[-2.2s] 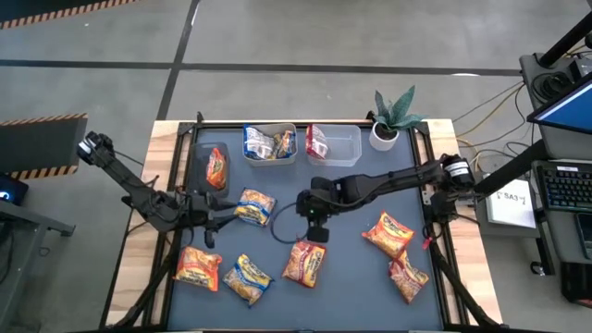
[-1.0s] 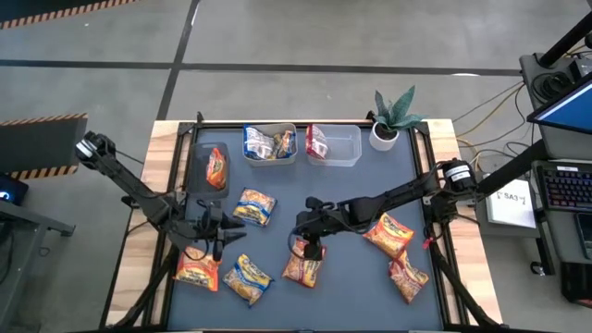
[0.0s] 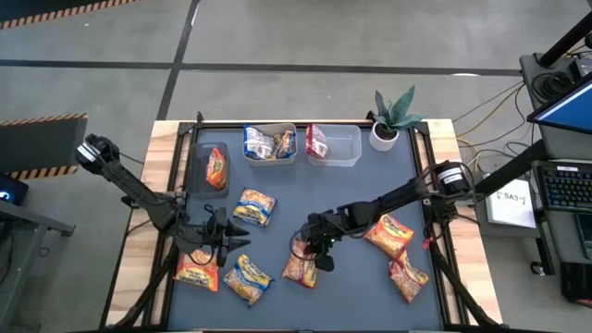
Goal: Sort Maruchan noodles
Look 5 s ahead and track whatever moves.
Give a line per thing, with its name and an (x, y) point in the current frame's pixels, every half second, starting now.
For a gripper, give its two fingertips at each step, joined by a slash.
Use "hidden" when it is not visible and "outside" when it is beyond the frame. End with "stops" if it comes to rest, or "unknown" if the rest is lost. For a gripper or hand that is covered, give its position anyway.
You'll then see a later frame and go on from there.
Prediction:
red Maruchan noodle packet: (302, 263) (297, 255) (291, 228) stops
robot's left gripper: (249, 235)/(250, 242) (250, 231)/(251, 238) (251, 228)/(252, 235) (253, 225)/(254, 232) (264, 223)/(266, 229) (278, 227)/(279, 232) stops
robot's right gripper: (304, 253)/(304, 253) (297, 240)/(297, 240) (294, 217)/(294, 217) (306, 238)/(306, 238) (318, 246)/(318, 246) (324, 241)/(324, 241) (308, 224)/(308, 224) (305, 220)/(307, 217) (305, 223)/(314, 213) (304, 226)/(312, 219) (295, 230)/(302, 223)

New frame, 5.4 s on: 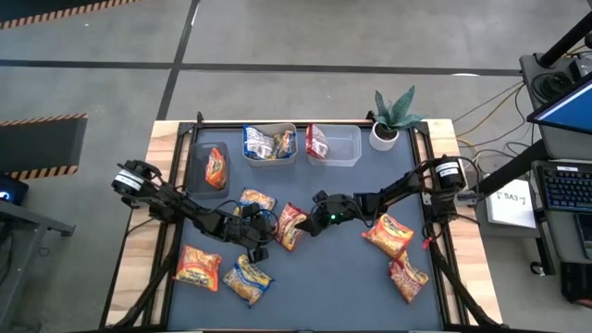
red Maruchan noodle packet: (291, 226) (291, 226) (291, 226) (290, 226) (290, 226) (290, 227) (290, 226) (292, 216) (311, 186) (328, 157) (337, 139)
robot's left gripper: (275, 230)/(276, 234) (276, 230)/(276, 235) (276, 230)/(277, 235) (277, 231)/(277, 235) (276, 228)/(278, 238) (273, 221)/(274, 233) (271, 216)/(271, 229) (269, 206)/(271, 219) (267, 199)/(270, 211) (271, 196)/(274, 209) (273, 185)/(276, 199)
robot's right gripper: (295, 228)/(301, 222) (296, 226)/(300, 222) (296, 224)/(299, 222) (296, 221)/(298, 219) (296, 221)/(298, 219) (296, 221)/(298, 219) (296, 218)/(296, 218) (297, 212)/(297, 212) (308, 192)/(308, 192) (335, 150)/(335, 150) (338, 133)/(338, 133)

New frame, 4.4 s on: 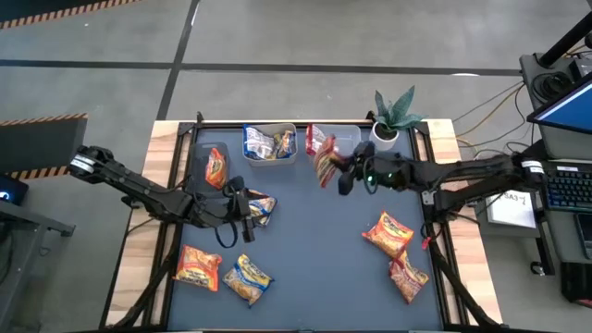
red Maruchan noodle packet: (326, 161) (339, 140) (334, 139) stops
orange Maruchan noodle packet: (388, 234) (388, 234) (388, 234) (388, 234) (388, 234) (388, 234) (388, 234) (388, 234) (388, 234) (386, 233) (370, 234)
robot's left gripper: (270, 197)/(273, 210) (273, 189)/(276, 203) (273, 178)/(276, 191) (272, 175)/(276, 188) (273, 175)/(276, 188) (273, 176)/(277, 189) (276, 182)/(279, 195) (279, 197)/(281, 209) stops
robot's right gripper: (330, 159)/(330, 159) (339, 135)/(339, 135) (333, 135)/(333, 135) (328, 141)/(330, 140) (323, 145)/(329, 141) (323, 144)/(328, 140) (324, 200)/(325, 195) (338, 244)/(340, 240) (376, 232)/(381, 230) (378, 232)/(383, 229) (359, 226)/(359, 226)

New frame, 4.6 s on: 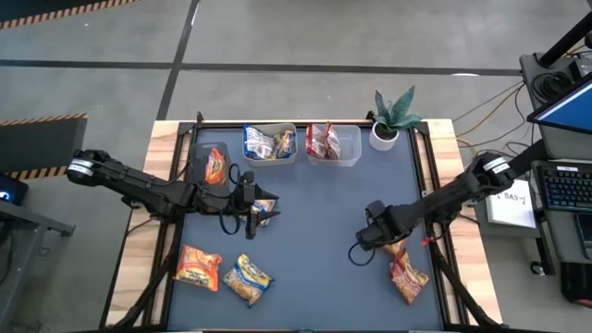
orange Maruchan noodle packet: (386, 232) (366, 235) (346, 238) (326, 240) (310, 244) (309, 244) (309, 240) (309, 234) (308, 230) stops
robot's left gripper: (279, 198)/(280, 211) (279, 198)/(281, 211) (279, 198)/(281, 211) (279, 198)/(281, 211) (281, 212)/(281, 224) (295, 231)/(294, 242) (310, 242)/(308, 253) (305, 223)/(307, 234) (293, 219)/(293, 231) (291, 226)/(291, 237) (293, 234)/(293, 235)
robot's right gripper: (376, 230)/(380, 228) (353, 227)/(353, 227) (383, 229)/(383, 229) (326, 231)/(326, 231) (329, 229)/(329, 229) (333, 241)/(333, 241) (326, 245)/(326, 245) (321, 243)/(321, 243) (329, 230)/(329, 230) (324, 219)/(324, 219) (324, 226)/(329, 223)

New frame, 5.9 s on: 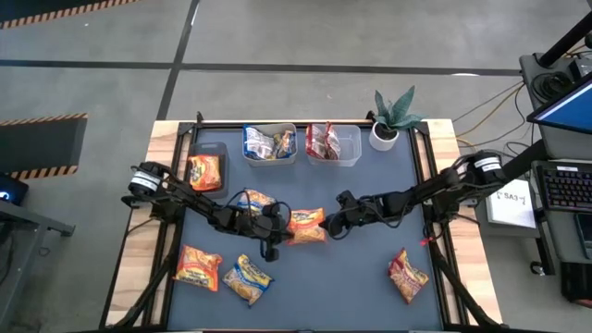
orange Maruchan noodle packet: (305, 226) (305, 225) (304, 225) (304, 225) (304, 225) (302, 224) (300, 226) (299, 229) (299, 231) (299, 231) (284, 212)
robot's left gripper: (293, 236)/(293, 236) (291, 236)/(291, 236) (291, 235)/(291, 235) (291, 235)/(291, 235) (292, 235)/(292, 235) (292, 228)/(292, 228) (282, 218)/(282, 220) (287, 214)/(287, 230) (297, 222)/(297, 236) (297, 228)/(297, 230) (293, 225)/(293, 228)
robot's right gripper: (318, 225)/(329, 220) (308, 227)/(316, 222) (305, 226)/(313, 221) (305, 225)/(312, 219) (307, 223)/(310, 220) (306, 221)/(309, 216) (306, 229)/(307, 222) (305, 234)/(305, 226) (304, 234)/(305, 226) (304, 233)/(305, 223) (310, 227)/(311, 209)

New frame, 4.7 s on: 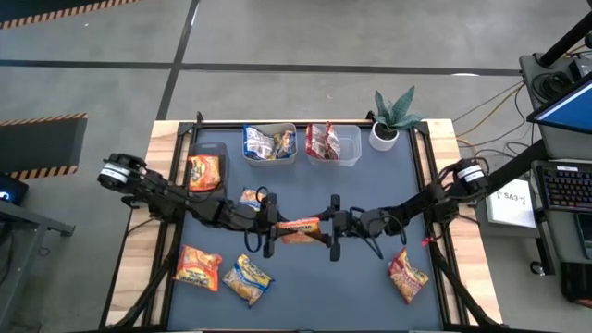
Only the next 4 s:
orange Maruchan noodle packet: (299, 230) (275, 199) (237, 162) (212, 151) (213, 152) (213, 156) stops
robot's left gripper: (297, 227)/(297, 230) (283, 217)/(283, 220) (221, 154)/(224, 156) (206, 156)/(209, 157) (207, 160)/(210, 160) (212, 164)/(214, 165) (213, 165)/(220, 166) (223, 160)/(232, 163) (215, 144)/(216, 144)
robot's right gripper: (305, 232)/(306, 219) (316, 216)/(318, 197) (324, 199)/(328, 180) stops

